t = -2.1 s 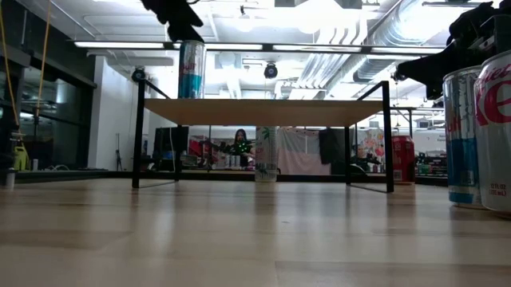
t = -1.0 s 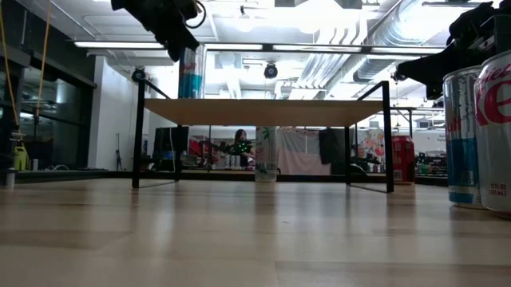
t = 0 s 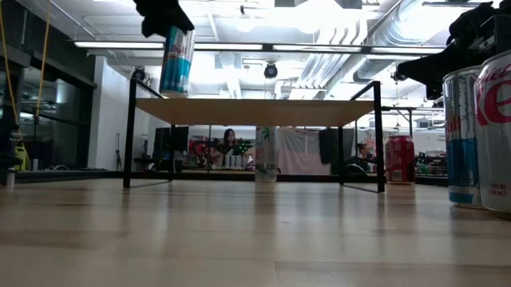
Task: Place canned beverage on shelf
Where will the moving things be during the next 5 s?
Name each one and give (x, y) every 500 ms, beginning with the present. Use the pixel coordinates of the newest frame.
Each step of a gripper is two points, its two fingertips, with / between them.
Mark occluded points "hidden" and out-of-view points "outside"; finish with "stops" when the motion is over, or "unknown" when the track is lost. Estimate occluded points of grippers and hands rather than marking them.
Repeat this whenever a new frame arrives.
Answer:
blue and silver Red Bull can: (177, 62) (172, 57) (160, 62) stops
robot's left gripper: (185, 33)/(188, 25) (174, 27)/(179, 16) (166, 37)/(170, 27) (168, 39)/(171, 27) (167, 37)/(171, 19) (173, 4)/outside outside outside outside outside outside
robot's right gripper: (396, 71)/(396, 71) (396, 71)/(396, 71) (396, 71)/(396, 71) (396, 71)/(396, 71) (396, 71)/(396, 71) (396, 71)/(396, 71) (396, 71)/(396, 71) (396, 71)/(396, 71) (396, 56)/(396, 56) outside outside/(387, 31)

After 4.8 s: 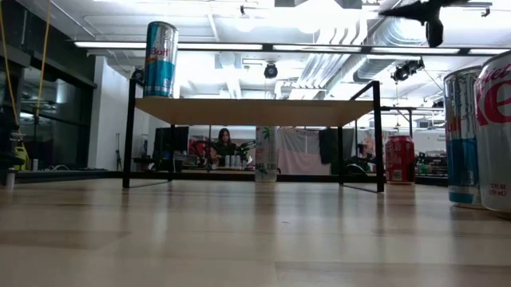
blue and silver Red Bull can: (471, 138) (471, 138) (471, 138) (471, 138) (462, 105) (400, 34) (331, 9) (341, 29) (352, 49) (343, 48) (339, 46)
robot's left gripper: outside outside outside outside outside outside outside outside outside outside (272, 6)/(272, 6)
robot's right gripper: (373, 3)/(376, 18) (398, 9)/(432, 41) (441, 60)/(491, 72) (451, 88)/(502, 93) (469, 93)/(497, 96) outside outside/(323, 1) (307, 16)/(319, 31) (357, 29)/(371, 41) (345, 23)/(356, 36) (344, 19)/(354, 33)

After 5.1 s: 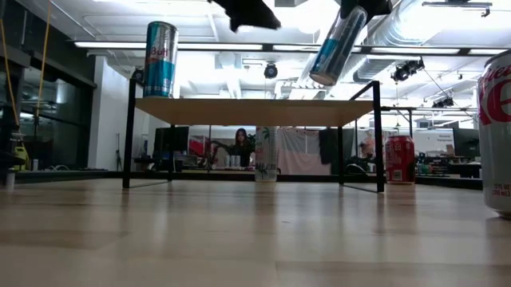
blue and silver Red Bull can: (339, 45) (335, 58) (333, 64) stops
robot's left gripper: (280, 19)/(280, 19) (305, 37)/(305, 37) (317, 58)/(317, 58) (317, 60)/(317, 60) (304, 57)/(304, 57) outside outside outside outside outside outside
robot's right gripper: (344, 21)/(354, 34) (339, 34)/(346, 45) (338, 41)/(345, 52) (328, 39)/(336, 51) (328, 39)/(334, 51) (333, 30)/(337, 43) (335, 18)/(341, 33) (355, 5)/(356, 21) (369, 17)/(375, 32) (349, 55)/(357, 76) (343, 72)/(351, 78)

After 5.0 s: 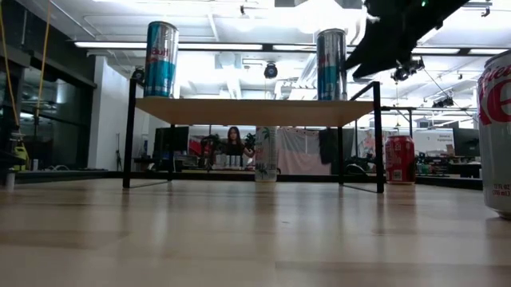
blue and silver Red Bull can: (331, 67) (326, 68) (301, 92) (300, 93) (299, 94) (300, 94) (301, 94) (302, 86) (301, 49) hidden hidden
robot's right gripper: (343, 72)/(351, 78) (321, 78)/(331, 83) (307, 76)/(319, 82) (301, 59)/(312, 69) (277, 58)/(291, 67) (272, 97)/(285, 101) (276, 104)/(289, 108) (277, 99)/(286, 102) (278, 14)/(285, 23) outside outside

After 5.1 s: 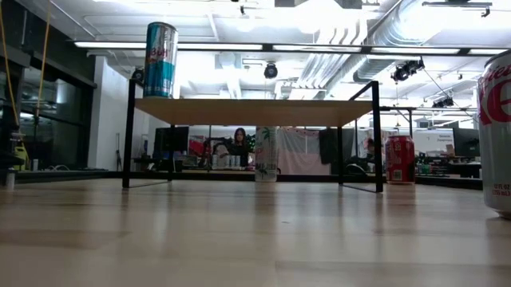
robot's left gripper: outside outside outside (224, 20)/(229, 16) (234, 19)/(238, 16) (237, 21)/(241, 19) (234, 20)/(237, 19) (235, 19)/(239, 17) (237, 15)/(240, 13) (235, 19)/(239, 17) (233, 20)/(240, 17)
robot's right gripper: outside outside outside outside outside/(256, 2) outside/(252, 10) outside/(251, 9) outside/(256, 14) outside/(250, 17) outside/(243, 15) (235, 5)/(243, 16)

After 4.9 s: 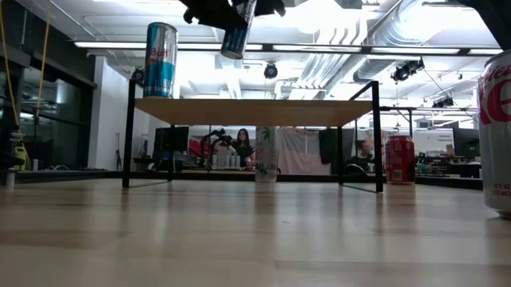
blue and silver Red Bull can: (239, 26) (233, 39) (227, 53) (224, 67) (227, 69) (227, 70) (226, 70) (226, 70) (226, 70) (218, 70) (212, 71)
robot's left gripper: (234, 19)/(239, 17) (212, 5)/(219, 2) outside outside outside outside outside outside stops
robot's right gripper: (235, 5)/(242, 16) (249, 16)/(256, 24) (211, 32)/(220, 41) (218, 47)/(228, 59) (215, 49)/(228, 61) (216, 29)/(226, 42) (264, 23)/(266, 35) (263, 60)/(263, 61) (247, 86)/(247, 86) (238, 89)/(238, 89) (230, 89)/(230, 89)

